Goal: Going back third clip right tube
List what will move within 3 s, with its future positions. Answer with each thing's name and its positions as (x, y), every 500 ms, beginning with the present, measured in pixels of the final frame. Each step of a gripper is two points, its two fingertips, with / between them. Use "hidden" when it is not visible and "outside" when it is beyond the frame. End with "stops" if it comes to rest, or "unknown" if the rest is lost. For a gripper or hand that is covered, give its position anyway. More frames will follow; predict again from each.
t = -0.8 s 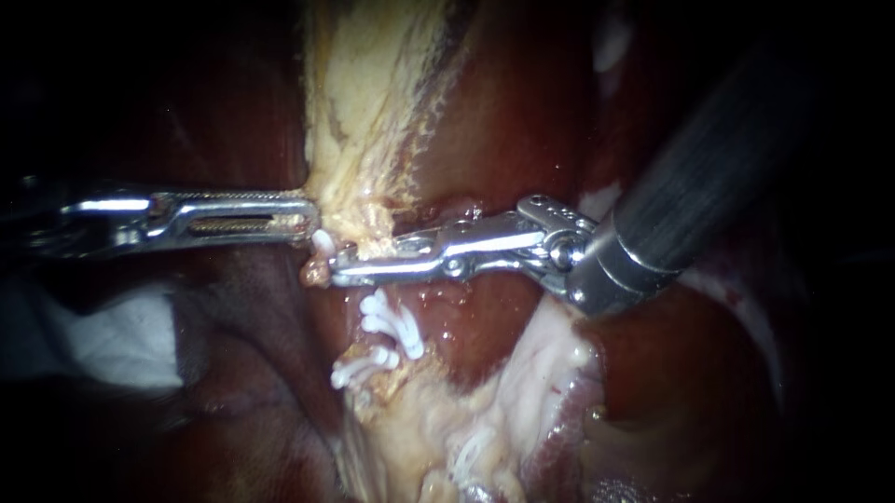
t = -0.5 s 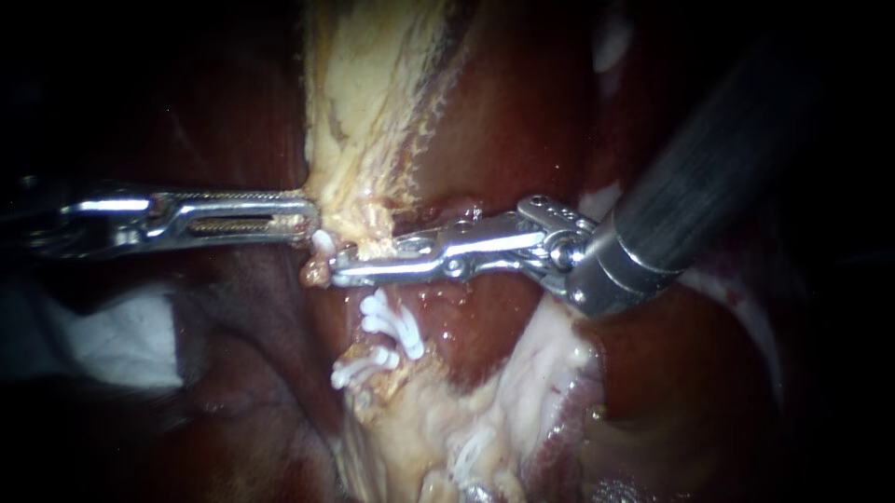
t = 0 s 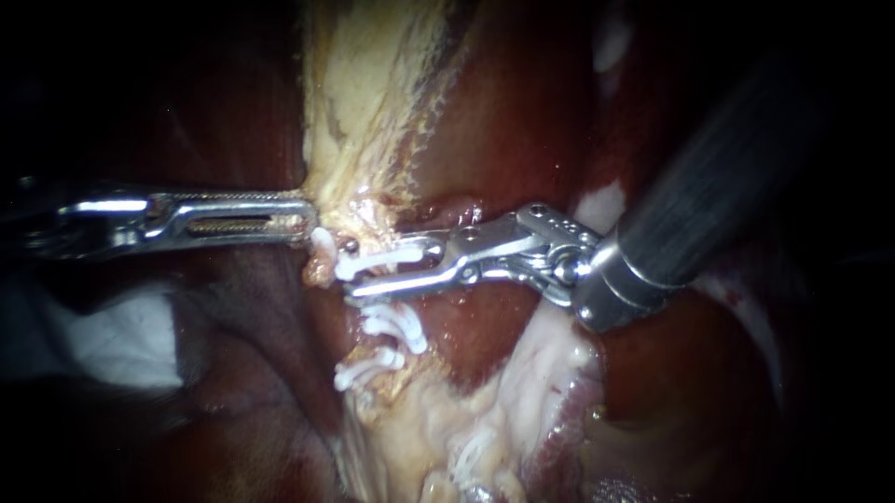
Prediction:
white surgical clip: (380, 258) (383, 254) (377, 254) (374, 255) (403, 256) (437, 257) (441, 256)
yellowish gallbladder: (375, 105) (373, 102) (372, 103) (372, 103) (389, 105) (410, 106) (414, 105)
left gripper: (310, 203)/(315, 226) (309, 203)/(315, 226) (306, 203)/(312, 227) (307, 205)/(312, 229) (342, 210)/(347, 232) (384, 211)/(390, 232) (390, 208)/(396, 229)
right gripper: (343, 245)/(345, 293) (355, 235)/(362, 296) (445, 242)/(455, 315) (523, 246)/(536, 329) (540, 243)/(554, 329) stops

